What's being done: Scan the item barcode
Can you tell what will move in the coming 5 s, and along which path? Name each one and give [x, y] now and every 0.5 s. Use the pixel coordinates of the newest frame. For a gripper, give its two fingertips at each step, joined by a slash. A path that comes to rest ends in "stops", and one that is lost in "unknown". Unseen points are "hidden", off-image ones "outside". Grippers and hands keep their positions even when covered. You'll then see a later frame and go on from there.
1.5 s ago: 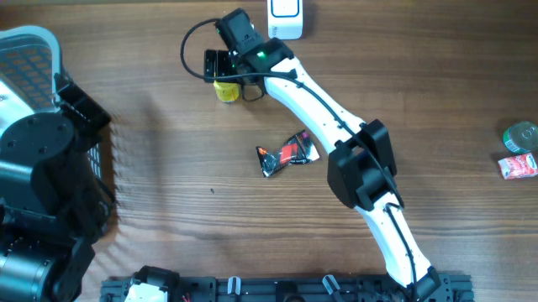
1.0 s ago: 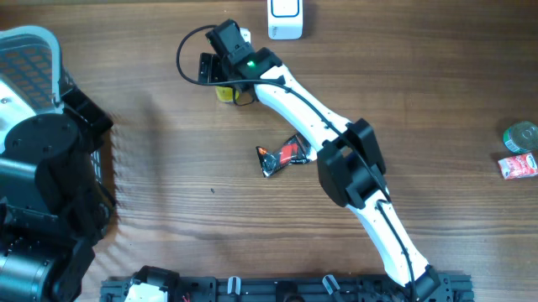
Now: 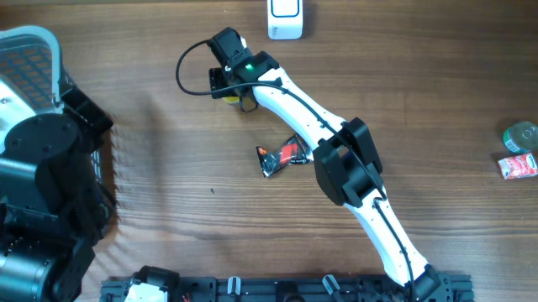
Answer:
yellow bottle: [231, 91] [235, 92] [238, 93] [240, 94] [243, 99] [251, 108] [266, 117] [280, 127] [274, 132] [267, 132] [262, 133]
robot's left gripper: outside/[61, 85] outside/[61, 85] outside/[61, 85] outside/[61, 85] [3, 128]/[65, 85] [24, 116]/[85, 78] [36, 114]/[95, 78] [60, 115]/[118, 84] [73, 113]/[129, 84] [76, 113]/[131, 84] [80, 113]/[135, 84]
robot's right gripper: [217, 86]/[242, 83] [220, 93]/[248, 81] [224, 91]/[246, 80] [227, 92]/[245, 83] [231, 97]/[250, 89] [242, 109]/[261, 101] [255, 115]/[276, 110] [274, 128]/[296, 128] [260, 131]/[281, 133] [255, 130]/[277, 136] [248, 129]/[269, 138]

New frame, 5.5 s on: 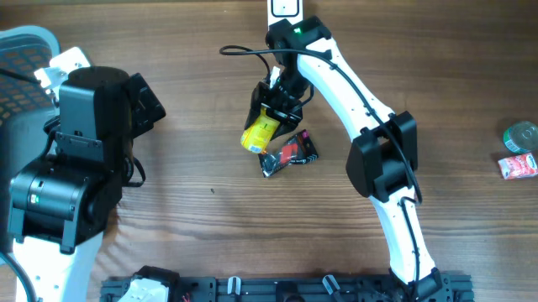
yellow bottle: [261, 133] [274, 119] [274, 107] [271, 89] [268, 71] [268, 30] hidden hidden hidden hidden hidden
robot's left gripper: [80, 113]/[135, 84] [80, 113]/[135, 85] [81, 113]/[136, 85] [83, 114]/[137, 85] [83, 114]/[137, 85] [94, 119]/[148, 93] [113, 119]/[165, 97] [110, 119]/[162, 96] [108, 119]/[160, 96] stops
robot's right gripper: [248, 128]/[269, 138] [262, 115]/[282, 125] [260, 102]/[278, 116] [261, 95]/[279, 109] [255, 72]/[273, 82] [264, 22]/[284, 21] outside outside outside outside outside

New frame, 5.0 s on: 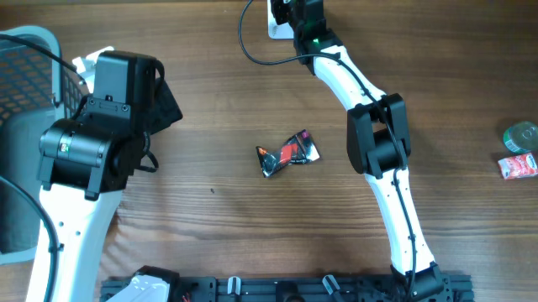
robot's left gripper: [104, 119]/[157, 96] [102, 119]/[155, 96] [109, 108]/[160, 85] [178, 78]/[225, 63] [252, 91]/[298, 90] [251, 94]/[297, 94] [251, 94]/[296, 93] [250, 93]/[296, 93] [254, 95]/[299, 96] [256, 103]/[299, 105] [259, 124]/[289, 151]
robot's right gripper: outside outside outside [479, 5]/[510, 9] outside outside outside outside outside outside outside

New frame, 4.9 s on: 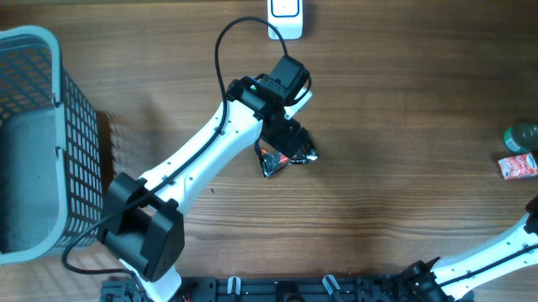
black and red snack packet: [288, 154] [288, 154] [288, 154] [288, 155] [289, 154] [298, 150] [317, 145] [317, 116] [321, 117] [321, 119] [326, 105]
robot's left gripper: [260, 119]/[293, 145] [272, 140]/[294, 171] [281, 142]/[297, 171] [287, 140]/[298, 163] [282, 153]/[286, 161] [291, 146]/[296, 151] [317, 155]/[323, 157] [317, 118]/[319, 116] [324, 124]/[326, 119] [324, 124]/[327, 116] [328, 111]/[331, 102]
robot's right gripper: outside outside outside outside outside outside [502, 62]/[535, 89] [460, 62]/[492, 85] [445, 75]/[472, 103] [431, 93]/[455, 122] [429, 98]/[453, 126]

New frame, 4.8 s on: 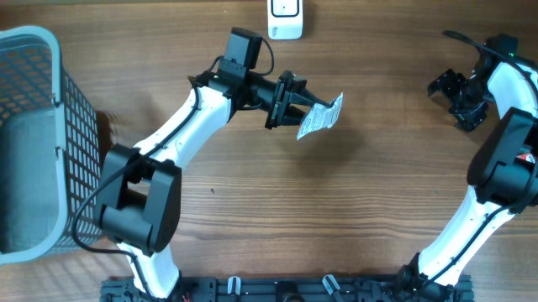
black and red snack packet: [321, 117] [332, 87] [342, 77] [346, 64] [346, 57] [346, 55] [345, 60] [336, 60] [315, 59] [299, 102] [288, 133]
robot's left gripper: [325, 120]/[328, 111] [334, 93]/[337, 85] [338, 81]/[339, 76] [341, 65]/[341, 65] [341, 60]/[341, 60] [341, 64]/[341, 64] [338, 69]/[338, 69] [328, 64]/[328, 64] [311, 63]/[311, 63] [301, 100]/[301, 100] [291, 113]/[292, 113]
robot's right gripper: [431, 95]/[455, 123] [424, 98]/[449, 126] [426, 102]/[452, 129] [431, 107]/[456, 136] [431, 108]/[455, 136] [389, 63]/[399, 89] [379, 35]/[367, 68] [340, 15]/[332, 42] [346, 7]/[338, 32] [346, 31]/[352, 64] [349, 58]/[372, 80]

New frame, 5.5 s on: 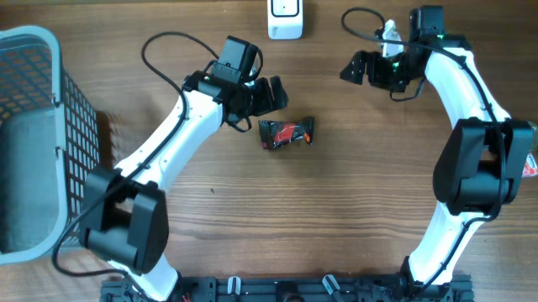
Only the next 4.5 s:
black and red snack packet: [287, 133] [287, 133] [287, 133] [287, 133] [287, 133] [287, 133] [286, 132] [282, 128] [280, 123] [282, 121]
robot's left gripper: [248, 110]/[285, 98] [184, 79]/[235, 63] [134, 92]/[189, 69] [89, 106]/[145, 71] [78, 111]/[134, 73] stops
robot's right gripper: [342, 77]/[370, 82] [305, 82]/[333, 62] [296, 132]/[304, 98] [293, 132]/[295, 98] [294, 139]/[294, 109] [293, 147]/[291, 116] [288, 145]/[284, 118] [282, 143]/[281, 114] [277, 137]/[279, 111] [289, 132]/[294, 102]

